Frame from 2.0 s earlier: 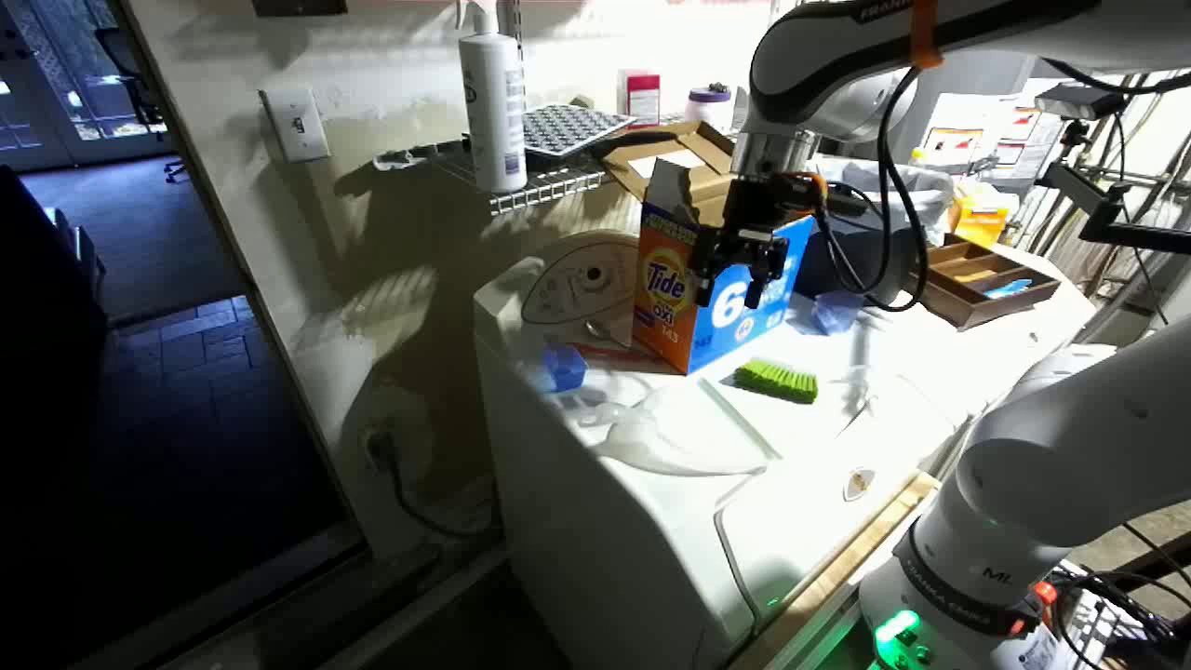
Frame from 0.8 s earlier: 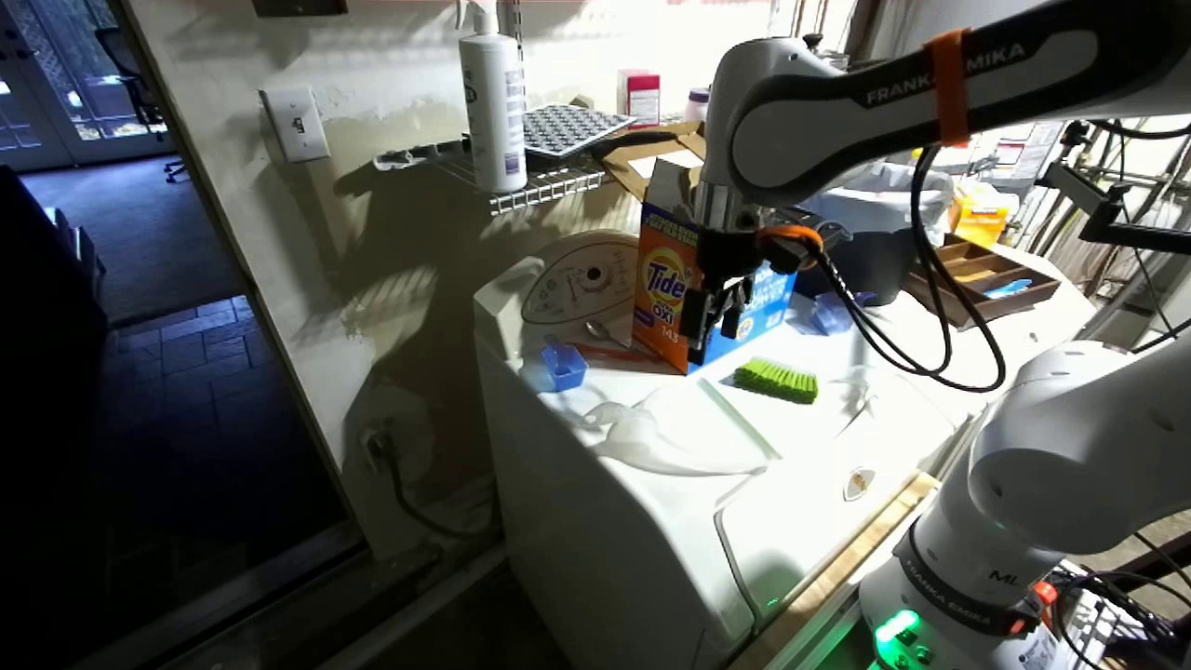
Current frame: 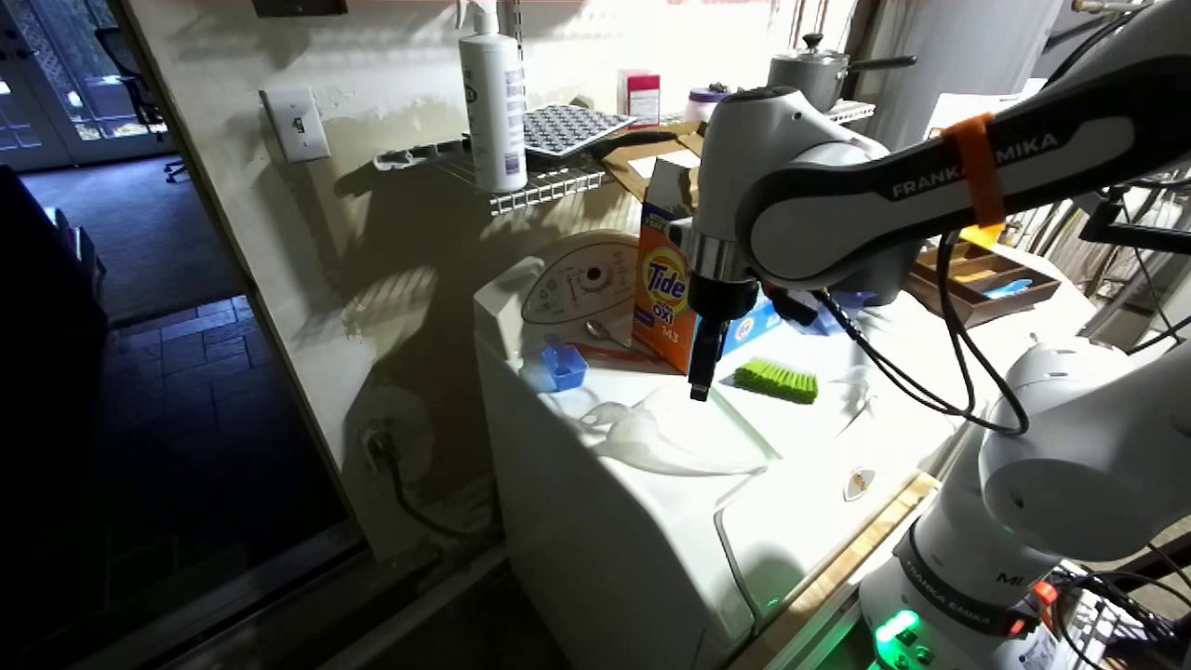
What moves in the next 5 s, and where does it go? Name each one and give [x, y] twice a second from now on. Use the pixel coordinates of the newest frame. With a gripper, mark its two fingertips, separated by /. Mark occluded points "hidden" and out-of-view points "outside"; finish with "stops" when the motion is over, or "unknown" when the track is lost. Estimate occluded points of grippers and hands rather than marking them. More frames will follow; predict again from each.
gripper: [709, 358]/[697, 397] [708, 363]/[697, 402] [708, 363]/[697, 402] [708, 363]/[697, 402] [699, 363]/[690, 404] [710, 394]/[708, 439] [716, 425]/[717, 471] [713, 437]/[714, 482] [705, 433]/[705, 475] [697, 437]/[696, 468] [694, 453]/[694, 463]

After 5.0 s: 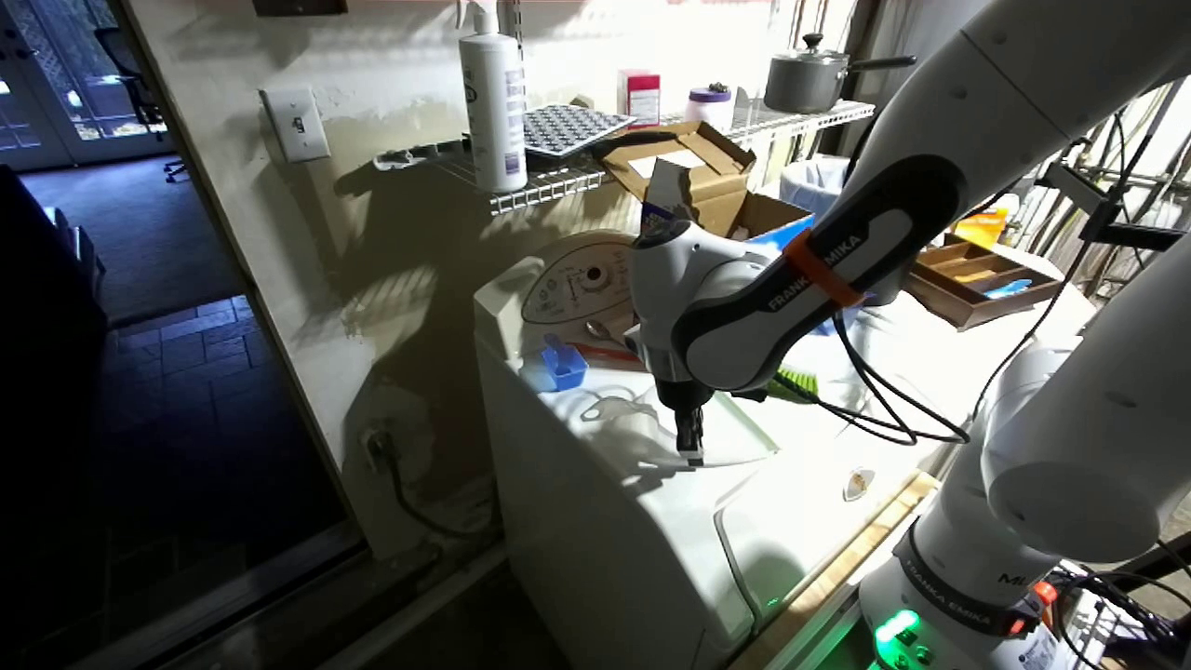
translucent white dustpan with green edge: [683, 423] [683, 419] [688, 399] [693, 378] [665, 329] [628, 272] [594, 220] [580, 185] [562, 134] [553, 112] [555, 112]
gripper: [694, 453]/[694, 463] [694, 455]/[694, 458] [713, 441]/[713, 445] [714, 413]/[714, 416] [670, 376]/[671, 378] [634, 303]/[635, 305] [615, 269]/[615, 271] [596, 227]/[596, 228] [568, 152]/[569, 151] [567, 116]/[569, 113] [567, 118]/[569, 115]

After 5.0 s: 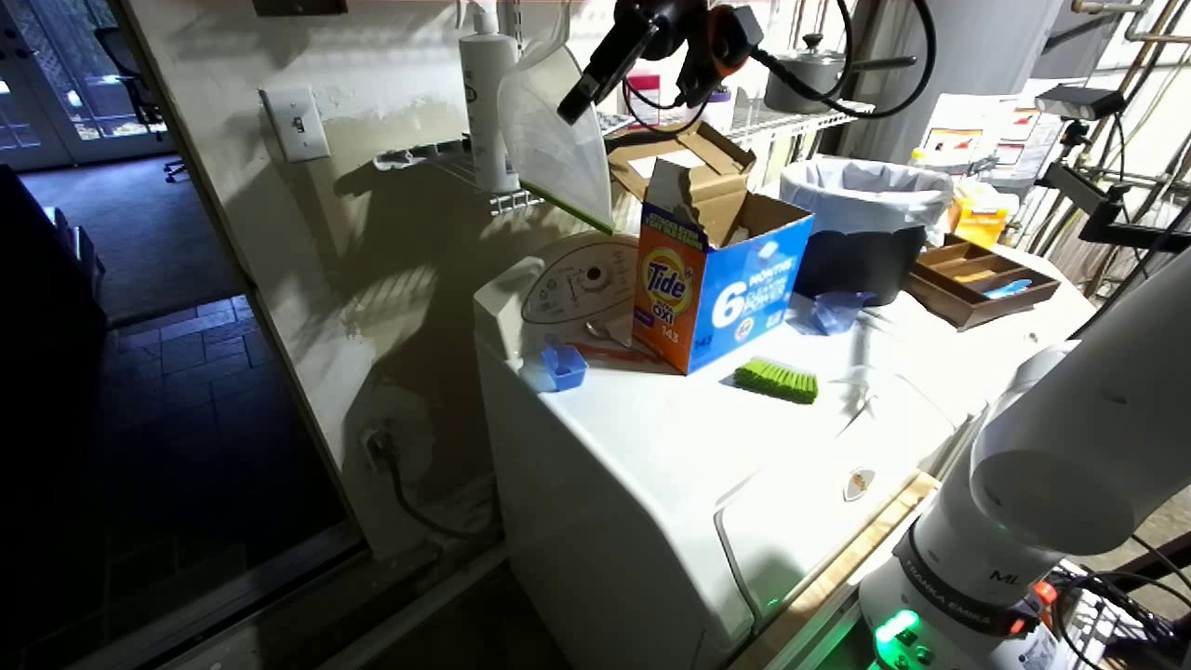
translucent white dustpan with green edge: [555, 112] [562, 88] [542, 73] [509, 59] [486, 49] [466, 42] [459, 41] [456, 44] [449, 41] [445, 32] [443, 30]
gripper: [567, 118]/[569, 115] [583, 71]/[585, 67] [566, 30]/[569, 24] outside outside outside outside outside outside outside outside

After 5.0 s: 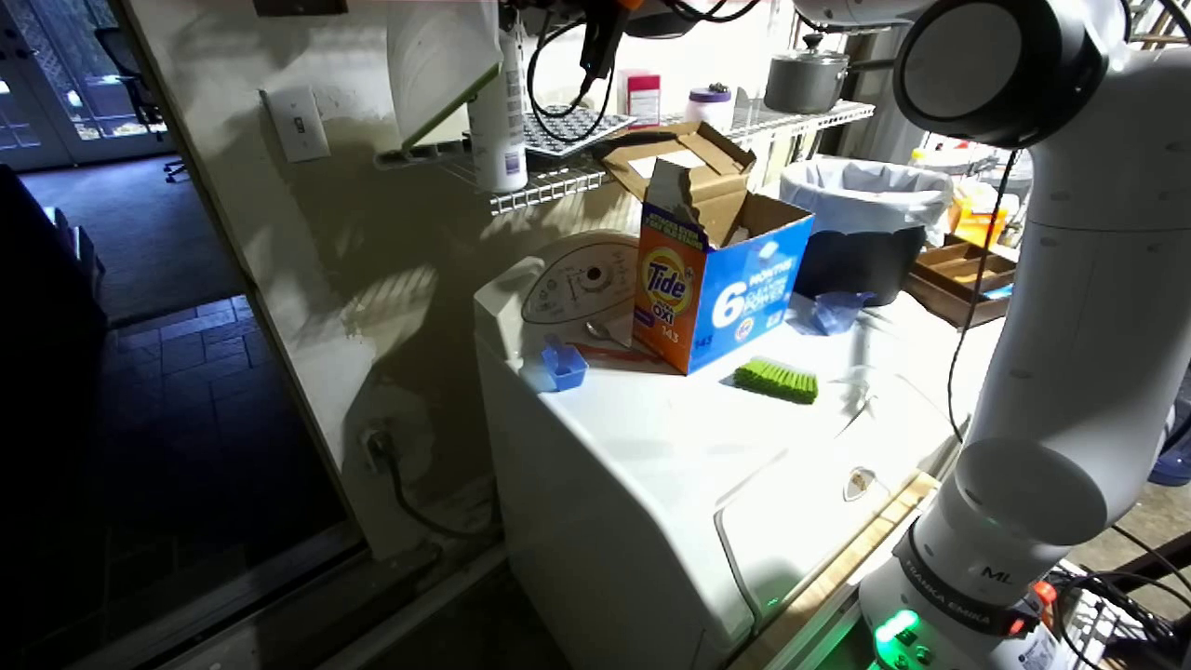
translucent white dustpan with green edge: [443, 30] [439, 33] [457, 47] [465, 58] [472, 69] [464, 55] [434, 31] [429, 36] [417, 38] [397, 32] [382, 25]
gripper: outside outside outside [452, 12]/outside [457, 10]/outside outside outside outside outside outside outside

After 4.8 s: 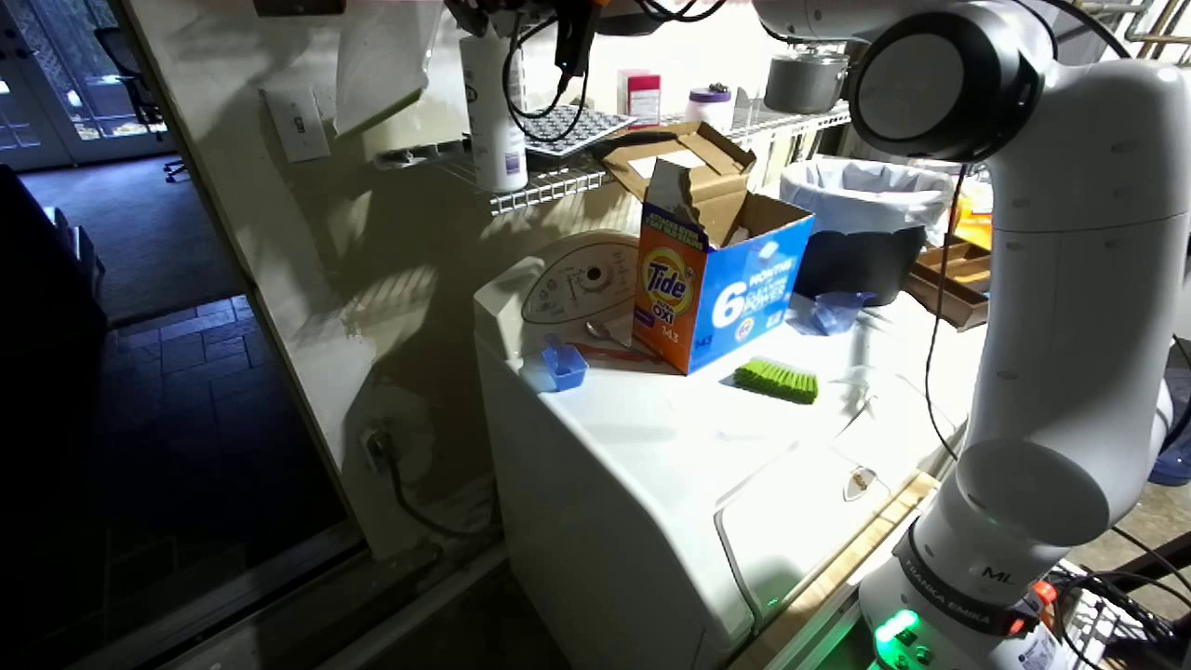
translucent white dustpan with green edge: [385, 28] [377, 20] [367, 17] [370, 15] [372, 13] [367, 13] [363, 13] [368, 16] stops

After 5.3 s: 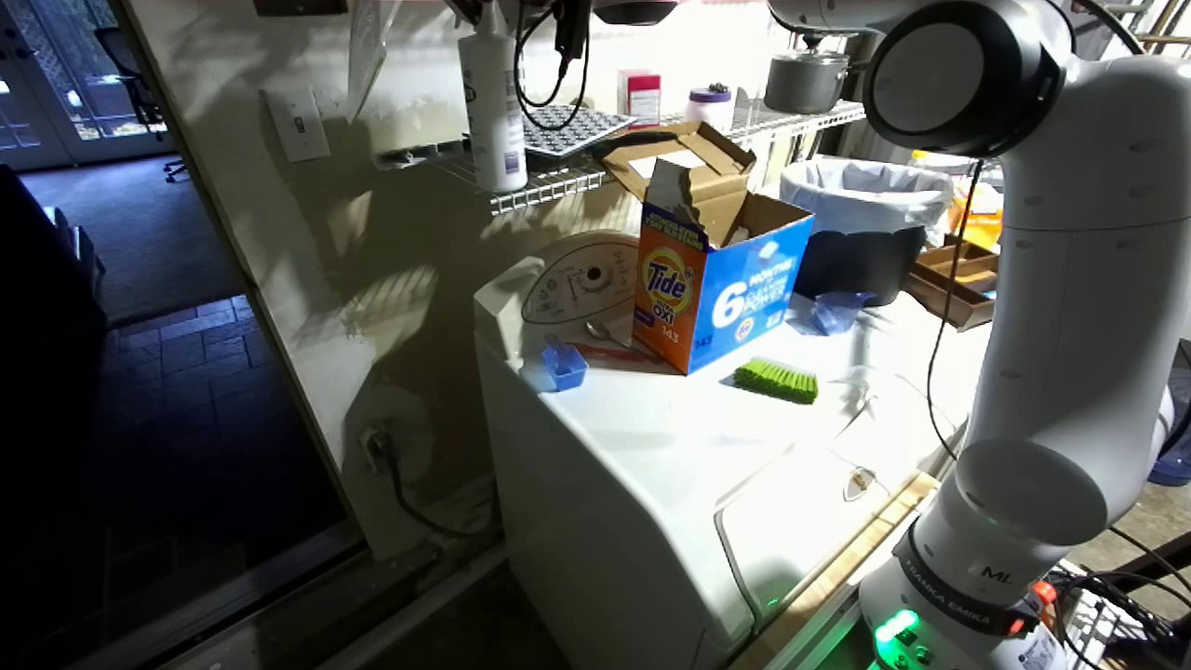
translucent white dustpan with green edge: [374, 17] [376, 15] [412, 28] [437, 45] [453, 56] [466, 66] [473, 70] stops
gripper: outside outside outside outside [441, 24]/outside [446, 32]/outside [457, 47]/outside [470, 58]/outside [479, 70]/outside [487, 79]/outside [496, 89]/[471, 8]

